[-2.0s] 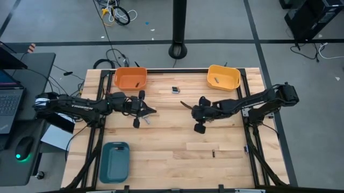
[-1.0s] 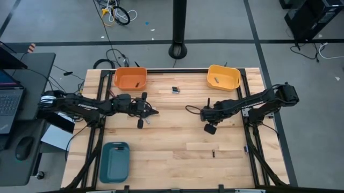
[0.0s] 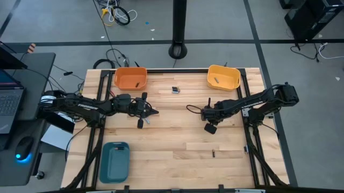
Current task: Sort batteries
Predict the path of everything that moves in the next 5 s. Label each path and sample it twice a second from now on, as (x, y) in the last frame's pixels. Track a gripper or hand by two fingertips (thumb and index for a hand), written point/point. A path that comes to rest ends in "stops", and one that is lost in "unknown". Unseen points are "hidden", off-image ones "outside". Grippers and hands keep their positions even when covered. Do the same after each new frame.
robot's right gripper: (211, 121)/(212, 120) (211, 119)/(211, 119) (210, 117)/(210, 116) (210, 119)/(210, 117) (208, 119)/(209, 118) (209, 120)/(211, 118) (209, 119)/(209, 118) (202, 118)/(203, 117) (206, 91)/(207, 91) (216, 79)/(217, 79) (215, 80)/(217, 79)

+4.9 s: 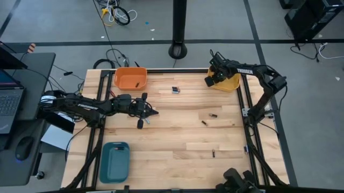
black and copper battery: (205, 123) (207, 121) (208, 119) (210, 116) stops
robot's right gripper: (215, 80)/(216, 80) (215, 78)/(219, 76) (207, 85)/(207, 85) (185, 92)/(185, 91) (178, 88)/(178, 86) (177, 88)/(178, 84) (177, 88)/(178, 85) (178, 88)/(178, 85) (178, 87)/(179, 84) (176, 87)/(176, 83) (176, 88)/(176, 84)

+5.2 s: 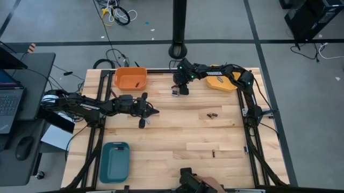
black and copper battery: (174, 87) (175, 86) hidden (179, 90) (179, 90) (179, 90) (179, 90) hidden (166, 78) hidden hidden
human hand: (198, 188)/(195, 177) (199, 189)/(198, 180) (201, 190)/(201, 182) (200, 191)/(201, 185) (199, 192)/(201, 186) (199, 192)/(202, 187) (199, 192)/(202, 189) (199, 192)/(202, 189) outside outside outside
robot's right gripper: (176, 87)/(175, 83) (179, 87)/(179, 86) (182, 86)/(182, 86) (181, 89)/(182, 86) (182, 94)/(182, 90) (181, 92)/(181, 89) (183, 92)/(183, 91) (183, 88)/(183, 88) (180, 86)/(180, 86) (178, 93)/(178, 90) (176, 93)/(176, 90)

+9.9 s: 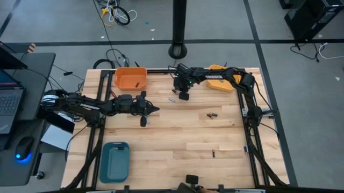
black and copper battery: (176, 91) (176, 91) (176, 91) hidden hidden hidden hidden hidden hidden (159, 130) (157, 136)
robot's left gripper: (160, 109)/(160, 109) (160, 109)/(160, 109) (160, 109)/(160, 109) (160, 109)/(160, 109) (160, 109)/(160, 109) (160, 109)/(160, 109) (160, 109)/(160, 109) (160, 106)/(160, 107) (160, 100)/(160, 106) (160, 100)/(160, 108) (162, 113)/(160, 121)
robot's right gripper: (181, 90)/(181, 90) (181, 89)/(181, 89) (178, 92)/(180, 88) (179, 93)/(181, 90) (181, 97)/(182, 96) (182, 99)/(183, 98) (181, 101)/(181, 100) (174, 100)/(174, 99) (167, 102)/(167, 101) (165, 103)/(165, 103) (172, 107)/(172, 106)

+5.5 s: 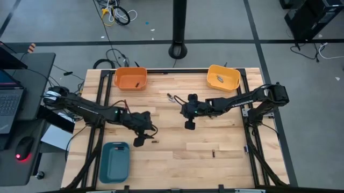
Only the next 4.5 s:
black and copper battery: (155, 142) (154, 145) (153, 148) hidden hidden hidden hidden hidden hidden hidden
robot's left gripper: (155, 131)/(154, 138) (155, 141)/(154, 147) (156, 141)/(155, 147) (153, 144)/(153, 151) (156, 143)/(156, 150) (156, 143)/(156, 150) (155, 143)/(155, 151) (154, 148)/(154, 150) stops
robot's right gripper: (181, 113)/(181, 112) (180, 115)/(180, 114) (179, 115)/(179, 114) (178, 115)/(179, 114) (179, 119)/(179, 118) (179, 123)/(179, 123) stops

